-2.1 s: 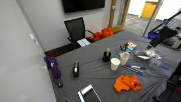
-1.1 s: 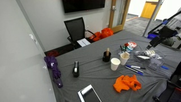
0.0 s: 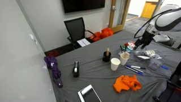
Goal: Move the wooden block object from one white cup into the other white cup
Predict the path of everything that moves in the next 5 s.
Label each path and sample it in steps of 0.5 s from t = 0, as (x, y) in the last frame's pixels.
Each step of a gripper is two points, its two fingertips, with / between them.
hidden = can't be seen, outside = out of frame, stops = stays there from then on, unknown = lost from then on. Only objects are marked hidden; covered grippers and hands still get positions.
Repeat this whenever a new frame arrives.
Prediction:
wooden block: (125, 58) (125, 58) (125, 58) (125, 58) (125, 58) (125, 58) (125, 57) (126, 55) (127, 51) (128, 50) (124, 53)
gripper: (142, 48)/(135, 49) (135, 51)/(128, 52) (130, 50)/(124, 51) (130, 52)/(124, 53) (131, 53)/(125, 54) (129, 55)/(126, 55) (128, 55)/(126, 55) (129, 51)/(127, 52) (131, 48)/(129, 48) (132, 46)/(130, 47) (128, 49)/(126, 49)

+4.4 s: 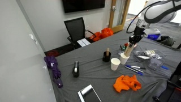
wooden block: (129, 50) (125, 53) (121, 56) (119, 57) (118, 58) (118, 59) (117, 60) (117, 61) stops
gripper: (132, 46)/(130, 47) (129, 48)/(127, 48) (125, 51)/(123, 51) (122, 53)/(119, 53) (121, 54)/(119, 54) (121, 55)/(119, 56) (120, 56)/(118, 56) (120, 57)/(117, 57) (121, 57)/(119, 57) (121, 58)/(119, 58) (120, 59)/(118, 59)

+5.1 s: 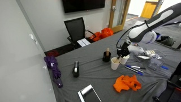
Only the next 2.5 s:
gripper: (120, 59)/(118, 59) (121, 59)/(118, 59) (122, 59)/(118, 58) (124, 58)/(117, 57) (127, 54)/(119, 54) (131, 49)/(124, 50)

